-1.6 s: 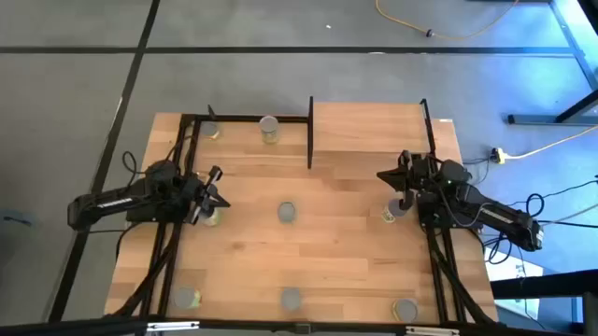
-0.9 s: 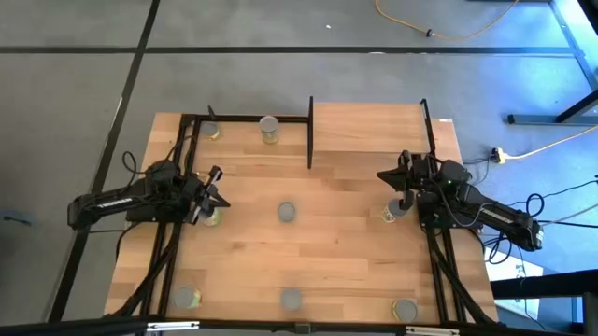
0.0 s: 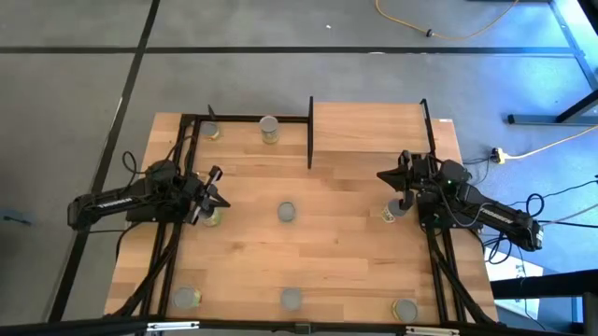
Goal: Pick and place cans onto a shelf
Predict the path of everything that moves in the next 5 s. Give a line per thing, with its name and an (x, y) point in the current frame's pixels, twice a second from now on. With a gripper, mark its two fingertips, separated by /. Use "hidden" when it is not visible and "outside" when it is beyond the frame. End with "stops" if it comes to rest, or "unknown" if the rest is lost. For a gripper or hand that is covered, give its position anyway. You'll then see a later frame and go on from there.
robot's left gripper: (229, 206)/(229, 206) (229, 206)/(229, 206) (232, 170)/(232, 170) (234, 151)/(234, 151) (232, 167)/(232, 167) (234, 169)/(234, 169) (212, 184)/(213, 186) (206, 187)/(206, 190) (203, 198)/(203, 202) stops
robot's right gripper: (377, 174)/(377, 173) (377, 174)/(377, 173) (379, 176)/(379, 175) (399, 167)/(399, 166) (393, 165)/(393, 164) stops

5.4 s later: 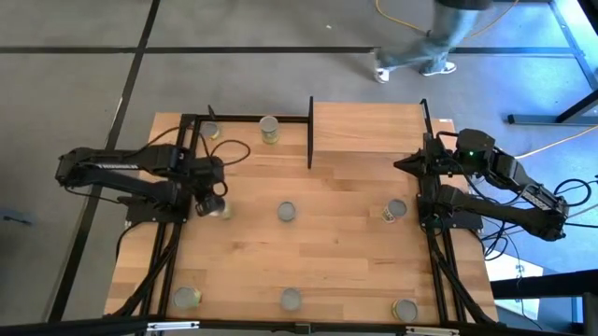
green-labelled tin can: (218, 207) (251, 190) (291, 154) (335, 132) (337, 105) (348, 118) (334, 163) (322, 197) (318, 193) (314, 210) (314, 212)
robot's left gripper: (215, 197)/(215, 197) (247, 177)/(247, 177) (287, 142)/(287, 142) (324, 125)/(324, 125) (325, 103)/(325, 103) (336, 117)/(336, 117) (319, 157)/(319, 157) (323, 186)/(323, 186) (315, 180)/(315, 180) (313, 200)/(313, 200) (315, 201)/(314, 201)
robot's right gripper: (392, 165)/(392, 164) (392, 165)/(392, 164) (392, 165)/(392, 164) (390, 147)/(390, 146) (378, 133)/(378, 132) (368, 121)/(369, 121) (376, 120)/(376, 119) stops

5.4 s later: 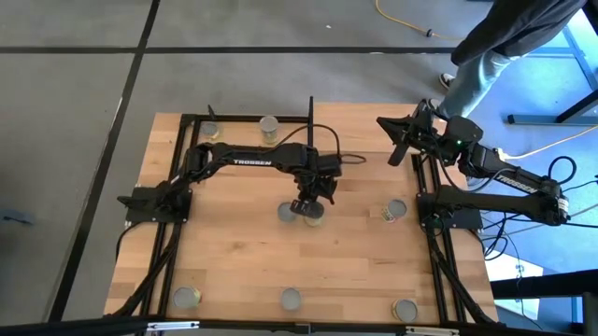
green-labelled tin can: (314, 213) (314, 213) (314, 213) (314, 213) (314, 213) (314, 213) (314, 213) (314, 212) (313, 210) (313, 192) (312, 171)
robot's left gripper: (316, 197)/(315, 200) (315, 162)/(315, 165) (294, 132)/(293, 135) (268, 133)/(267, 137) (256, 134)/(255, 138) (250, 132)/(250, 136) stops
robot's right gripper: (377, 119)/(377, 118) (375, 133)/(375, 132) (360, 153)/(360, 152) (337, 180)/(337, 178) (329, 207)/(326, 202) (321, 220)/(317, 215) (319, 223)/(315, 218) (317, 222)/(314, 218) (315, 216)/(315, 216) (326, 206)/(326, 206) (319, 174)/(319, 174)

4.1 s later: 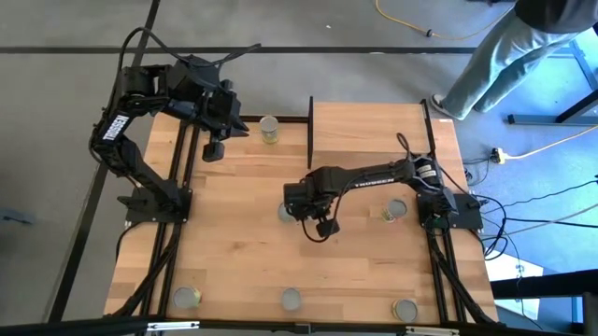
green-labelled tin can: (313, 209) (313, 188) (312, 167) (323, 142) (335, 124) (338, 123) (341, 123) (343, 122) (342, 123) (335, 118) (330, 115)
robot's right gripper: (316, 213)/(316, 213) (327, 201)/(327, 201) (319, 167)/(319, 167) (328, 139)/(328, 139) (339, 121)/(339, 121) (344, 126)/(344, 125) (340, 119)/(341, 114) (353, 125)/(353, 125) (357, 133)/(357, 133) (346, 119)/(346, 119) (345, 134)/(345, 134)

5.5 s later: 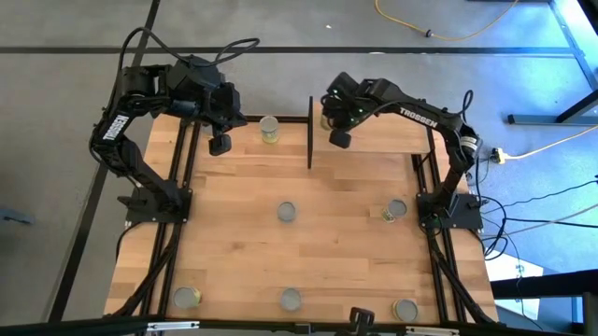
green-labelled tin can: (330, 115) (328, 110) (326, 107) stops
robot's left gripper: (247, 120)/(247, 124) (247, 120)/(247, 124) (247, 120)/(247, 124) (247, 120)/(247, 124) (246, 117)/(246, 120) (250, 127)/(251, 130) (276, 134)/(277, 136) (270, 131)/(270, 133) stops
robot's right gripper: (333, 126)/(333, 126) (331, 115)/(331, 115) (343, 121)/(343, 121) (335, 110)/(335, 110) (340, 113)/(340, 113) (353, 109)/(353, 109) (370, 98)/(370, 98) (372, 98)/(372, 98) (373, 97)/(373, 97) stops

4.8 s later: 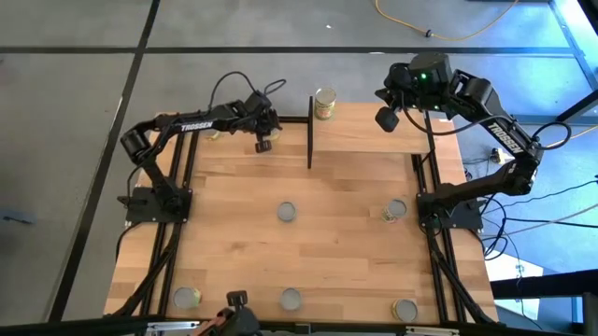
yellow-labelled tin can: (271, 128) (269, 129) (274, 117) (286, 108) (311, 123) (324, 135) stops
robot's left gripper: (270, 131)/(270, 132) (272, 131)/(272, 131) (277, 116)/(277, 116) (284, 108)/(284, 108) (311, 133)/(311, 133) (321, 138)/(321, 138) (321, 137)/(321, 137) (323, 133)/(322, 135) (322, 116)/(322, 118) (297, 104)/(297, 104) (265, 104)/(265, 104)
robot's right gripper: (376, 93)/(376, 93) (376, 93)/(376, 93) (376, 93)/(376, 93) (376, 93)/(376, 93) (376, 93)/(376, 93) (376, 93)/(376, 93) (376, 93)/(376, 93) (376, 93)/(376, 93) (370, 113)/(370, 113) (347, 142)/(347, 142) (321, 147)/(321, 147)

